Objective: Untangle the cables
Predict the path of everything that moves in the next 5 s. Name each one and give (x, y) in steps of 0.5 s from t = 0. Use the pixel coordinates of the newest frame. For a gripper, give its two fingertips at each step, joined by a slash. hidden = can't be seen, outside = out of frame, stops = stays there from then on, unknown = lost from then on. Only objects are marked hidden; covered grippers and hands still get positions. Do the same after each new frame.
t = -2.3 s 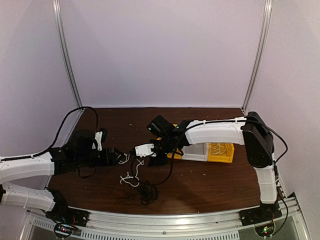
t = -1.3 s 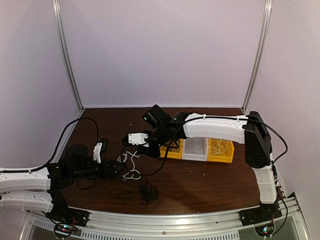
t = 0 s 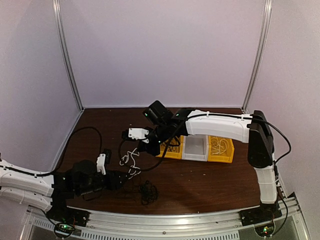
white cable: (130, 163) (131, 153) (135, 124) (150, 113) (166, 151) (178, 161) (178, 163) (178, 163) (179, 160) (181, 154) (193, 138)
robot's left gripper: (122, 174)/(130, 175) (124, 187)/(124, 187) (126, 186)/(126, 186) (124, 175)/(131, 176) (123, 156)/(132, 159) (157, 163)/(165, 169) (176, 167)/(183, 171) (176, 168)/(182, 171) (171, 171)/(171, 171) (152, 173)/(152, 173) (129, 154)/(130, 155)
robot's right gripper: (138, 151)/(138, 151) (136, 145)/(136, 145) (141, 87)/(141, 87) (156, 91)/(156, 91) (173, 128)/(173, 128) (190, 150)/(190, 150) (188, 147)/(188, 147) (187, 147)/(188, 147) (192, 143)/(192, 143) (205, 129)/(205, 129) (220, 117)/(220, 117)

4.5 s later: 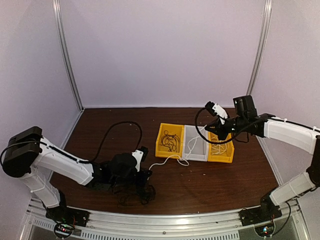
white cable: (181, 154) (194, 137) (207, 120) (211, 112) (214, 110) (218, 114) (215, 128) (214, 136) (213, 140) (212, 143) (213, 143)
robot's left gripper: (151, 172)/(151, 172) (129, 154)/(129, 154) (137, 150)/(142, 152) (134, 125)/(148, 131) (128, 89)/(143, 92) (119, 105)/(133, 109) (115, 96)/(129, 99) stops
robot's right gripper: (206, 128)/(206, 128) (219, 118)/(219, 117) (219, 98)/(219, 98) (223, 83)/(223, 83) (227, 77)/(227, 77) (232, 87)/(232, 87) (231, 108)/(231, 108) (232, 123)/(232, 123) (222, 139)/(222, 139) (219, 142)/(221, 141) (224, 136)/(229, 130)

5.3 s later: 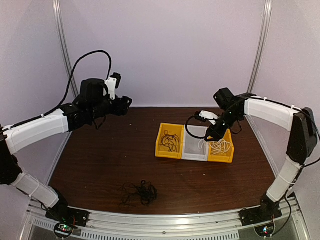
white cable: (214, 145) (214, 145) (214, 145) (215, 142) (221, 143) stops
robot's right gripper: (206, 140)/(210, 134) (202, 143)/(205, 137) (204, 141)/(204, 140) (208, 131)/(208, 131) (224, 130)/(224, 130) (216, 143)/(216, 143) (214, 142)/(217, 139) (224, 136)/(228, 131) (233, 137)/(237, 134) (232, 139)/(232, 139) (225, 136)/(225, 136)

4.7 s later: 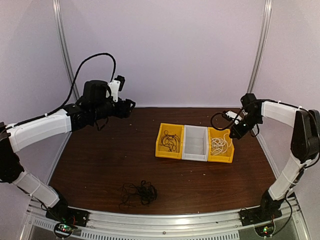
robot's left gripper: (121, 101)/(135, 104) (121, 101)/(135, 105) (122, 101)/(135, 105) (122, 102)/(135, 106) (122, 102)/(136, 106) (123, 102)/(136, 106) (122, 102)/(136, 106) (122, 102)/(136, 106) (123, 103)/(136, 106) (125, 103)/(137, 108) (118, 159)/(127, 165)
robot's right gripper: (231, 137)/(231, 137) (221, 139)/(221, 139) (218, 142)/(220, 141) (225, 135)/(229, 131) (226, 141)/(230, 137) (224, 138)/(231, 131) (223, 137)/(228, 133) (219, 139)/(221, 138) (217, 140)/(221, 136) (220, 125)/(226, 119) (216, 114)/(228, 104)

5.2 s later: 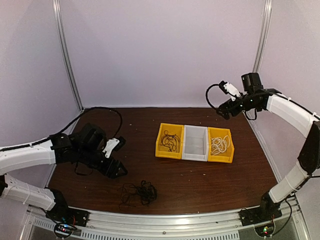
black cable bundle: (145, 193) (145, 193) (146, 192) (147, 190) (148, 187) (147, 182) (129, 175) (115, 169) stops
thin black cable: (138, 191) (138, 191) (139, 186) (141, 179) (142, 165) (136, 145) (110, 118) (97, 101) (111, 107) (106, 105) (97, 99)
robot's left gripper: (118, 168)/(127, 173) (125, 185)/(130, 188) (134, 176)/(135, 176) (140, 161)/(140, 161) (137, 139)/(137, 139) (127, 111)/(128, 111) (95, 41)/(95, 41) (83, 20)/(83, 20) (100, 48)/(101, 48) (96, 52)/(96, 52) (82, 30)/(82, 30)
robot's right gripper: (217, 112)/(230, 103) (225, 114)/(236, 108) (211, 128)/(215, 122) (182, 143)/(182, 134) (157, 151)/(155, 140) (138, 160)/(136, 150) (132, 172)/(132, 170) (134, 175)/(134, 172) (137, 141)/(140, 120) (138, 155)/(141, 142) (118, 172)/(120, 163)

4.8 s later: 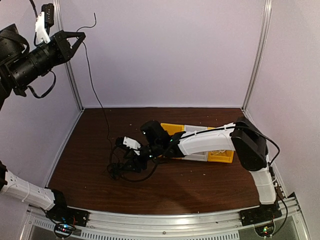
thin black cable: (99, 101) (93, 96) (89, 100) (99, 103) (130, 105) (158, 121) (154, 138) (141, 154) (138, 159) (136, 156) (135, 154)
robot's left gripper: (84, 35)/(85, 35) (82, 18)/(82, 18) outside (86, 29)/(86, 29) (96, 44)/(96, 44) (141, 72)/(141, 72) (138, 101)/(138, 101) (130, 124)/(130, 124) (130, 120)/(130, 120) (123, 119)/(123, 119) (119, 118)/(119, 118)
robot's right gripper: (122, 169)/(124, 158) (117, 167)/(117, 166) (122, 173)/(122, 173) (131, 177)/(133, 166) (158, 168)/(155, 153) (202, 137)/(208, 124) (217, 123)/(227, 111) (210, 121)/(214, 112) (167, 171)/(164, 161) (154, 181)/(153, 172) (155, 174)/(155, 170)

